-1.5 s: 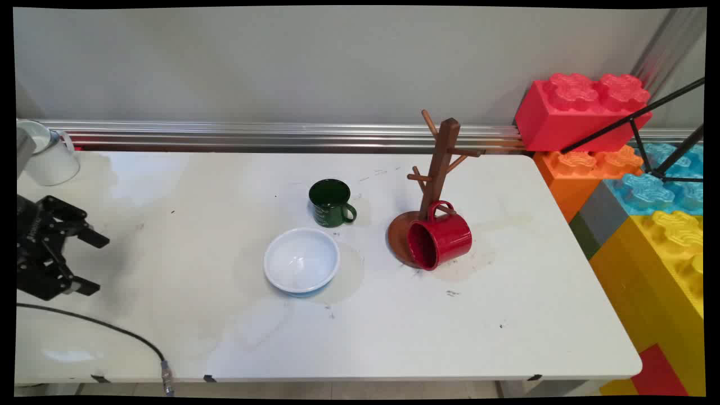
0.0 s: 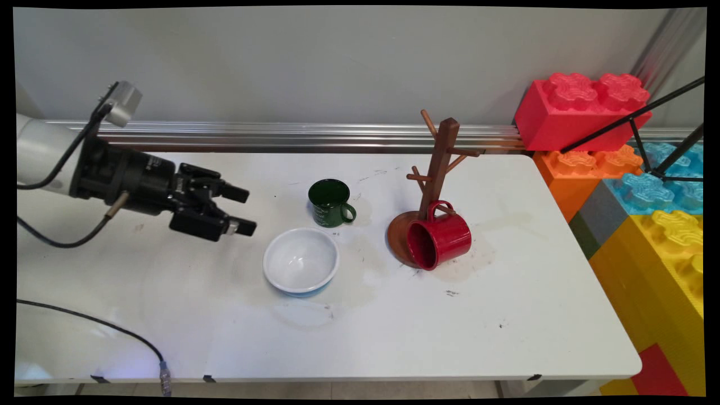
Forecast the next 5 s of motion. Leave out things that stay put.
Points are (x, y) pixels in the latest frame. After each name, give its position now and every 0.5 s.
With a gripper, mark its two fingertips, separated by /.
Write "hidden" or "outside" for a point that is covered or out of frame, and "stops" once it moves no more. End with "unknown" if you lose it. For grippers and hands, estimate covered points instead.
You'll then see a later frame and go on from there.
black robot gripper: (254, 230)/(248, 197) (295, 232)/(285, 200) (335, 234)/(322, 203) (370, 245)/(349, 219) (393, 259)/(367, 236) (411, 257)/(383, 238) (430, 253)/(401, 235) (447, 251)/(418, 234) (455, 252)/(426, 235) (459, 249)/(430, 235) (462, 246)/(435, 235)

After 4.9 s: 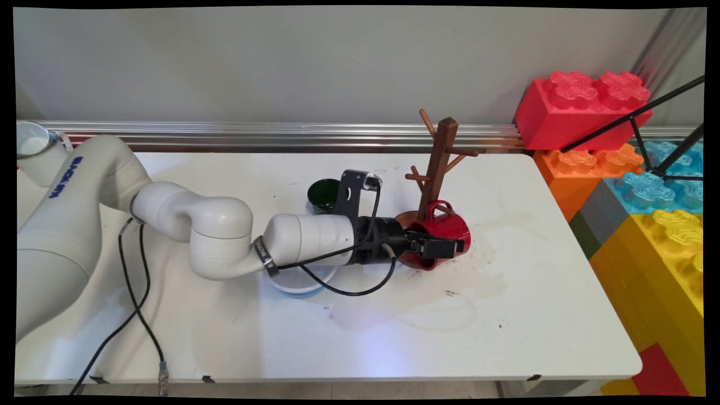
red mug: (440, 240) (439, 240) (439, 240) (438, 240) (440, 240) (451, 243) (462, 246) (468, 256) (469, 264) (460, 263) (450, 261)
black robot gripper: (462, 246)/(433, 234) (461, 245)/(441, 236) (460, 243)/(448, 238) (458, 242)/(452, 240) (457, 244)/(453, 241) (469, 246)/(464, 244) (480, 249)/(475, 246) (489, 261)/(483, 258) (491, 272)/(485, 268) (482, 271)/(477, 268) (474, 269)/(469, 267)

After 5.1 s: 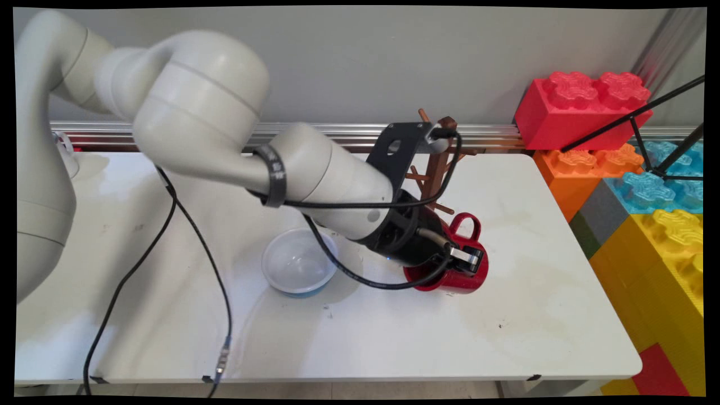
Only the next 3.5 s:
red mug: (448, 261) (429, 266) (410, 270) (397, 280) (390, 291) (384, 301) (380, 307) (380, 311)
black robot gripper: (472, 269)/(467, 267) (455, 276)/(450, 274) (438, 284)/(432, 282) (425, 295)/(419, 292) (416, 305)/(411, 303) (410, 315)/(404, 313) (407, 321)/(402, 318) (408, 324)/(400, 320)

